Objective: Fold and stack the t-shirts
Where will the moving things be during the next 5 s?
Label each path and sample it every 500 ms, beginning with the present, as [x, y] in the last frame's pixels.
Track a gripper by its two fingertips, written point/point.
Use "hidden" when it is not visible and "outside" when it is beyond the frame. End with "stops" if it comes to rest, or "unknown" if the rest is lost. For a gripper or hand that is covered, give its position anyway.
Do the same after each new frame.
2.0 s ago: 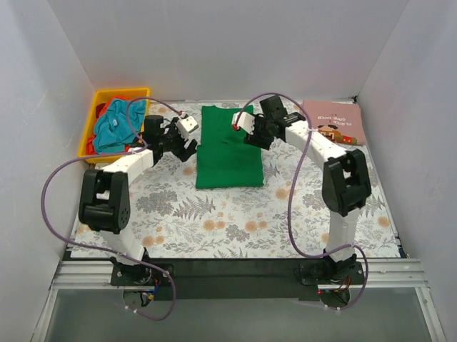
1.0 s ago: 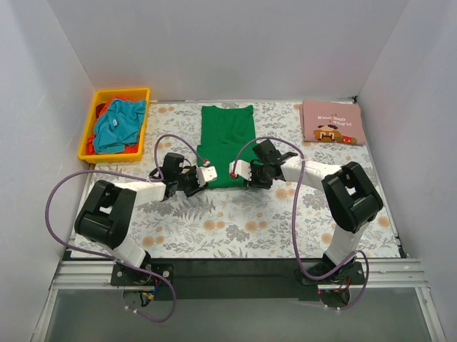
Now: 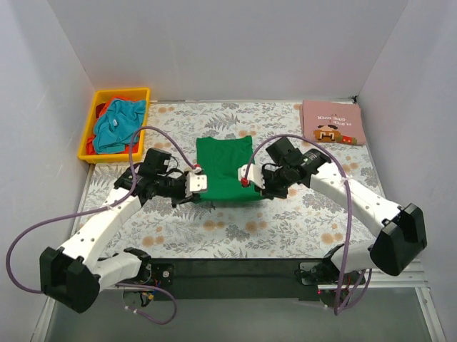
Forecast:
green t-shirt: [227, 170] [227, 186] [227, 189] [229, 196] [231, 204] [231, 204] [231, 203] [229, 188] stops
robot's left gripper: [200, 198]/[200, 200] [195, 209]/[195, 211] [197, 164]/[197, 166] [197, 178]/[198, 180] [196, 171]/[199, 176] [199, 179]/[205, 182] [211, 187]/[215, 185] [201, 168]/[208, 164] [217, 201]/[225, 192] [208, 200]/[216, 187] [222, 207]/[229, 194]
robot's right gripper: [266, 196]/[266, 196] [264, 200]/[264, 200] [252, 165]/[252, 165] [257, 178]/[257, 178] [258, 172]/[260, 164] [255, 179]/[258, 177] [240, 182]/[242, 182] [245, 153]/[254, 152] [233, 196]/[240, 197] [245, 193]/[251, 199] [227, 209]/[234, 213]

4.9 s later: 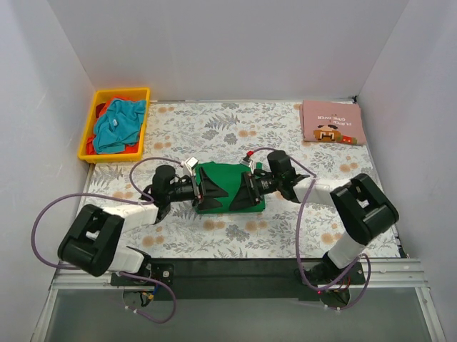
robot's left gripper: [222, 204]/[228, 193] [219, 210]/[228, 195] [210, 193]/[217, 180] [215, 188]/[223, 175] [209, 169]/[217, 158] [210, 169]/[217, 158] [217, 161]/[224, 151] [228, 160]/[234, 150] [222, 128]/[235, 132] [255, 200]/[258, 209] [259, 201]/[260, 210]
robot's right gripper: [228, 207]/[233, 208] [231, 205]/[237, 211] [245, 194]/[250, 198] [237, 176]/[242, 180] [240, 149]/[243, 151] [240, 156]/[242, 159] [252, 139]/[254, 141] [258, 158]/[260, 161] [274, 160]/[281, 163] [279, 170]/[289, 179] [280, 176]/[290, 188]

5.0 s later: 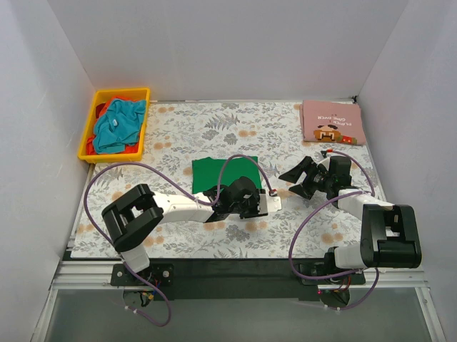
green t-shirt: [227, 182] [227, 182] [227, 182] [228, 182] [229, 182] [230, 182] [229, 182] [240, 169] [255, 151] [288, 121] [299, 110]
robot's left gripper: [258, 202]/[259, 211] [259, 202]/[259, 207] [257, 201]/[257, 203] [261, 193]/[262, 195] [262, 193]/[262, 194] [261, 191]/[262, 193] [261, 191]/[262, 192] [253, 186]/[257, 193] [224, 177]/[235, 191] [215, 185]/[227, 198] [215, 186]/[227, 199]
robot's right gripper: [280, 176]/[290, 187] [280, 179]/[289, 192] [278, 181]/[287, 194] [272, 180]/[279, 193] [259, 183]/[263, 190] [252, 172]/[257, 179] [248, 170]/[251, 174] [248, 166]/[248, 166] [268, 133]/[268, 133] [296, 102]/[296, 102] [302, 92]/[302, 92]

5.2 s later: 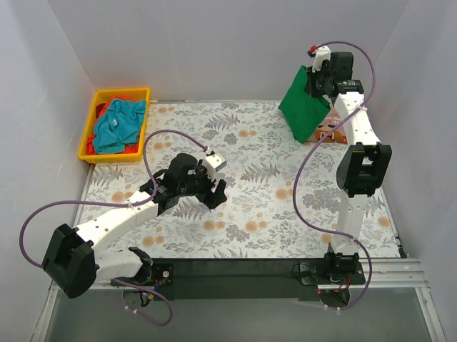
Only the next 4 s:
green t-shirt: [304, 105] [310, 103] [320, 101] [325, 107] [330, 115] [334, 121] [337, 123] stops
robot's left gripper: [215, 186]/[227, 199] [215, 186]/[227, 199] [215, 186]/[227, 199] [214, 188]/[228, 202] [213, 189]/[226, 203] [211, 190]/[225, 204] [209, 181]/[227, 193] [184, 178]/[205, 182] [168, 182]/[192, 186]
robot's right gripper: [306, 89]/[306, 89] [313, 84]/[313, 84] [328, 84]/[328, 84] [336, 90]/[336, 90] [342, 95]/[342, 95] [338, 97]/[360, 91] [329, 99]/[350, 92] [311, 154]/[331, 146] [306, 187]/[326, 179]

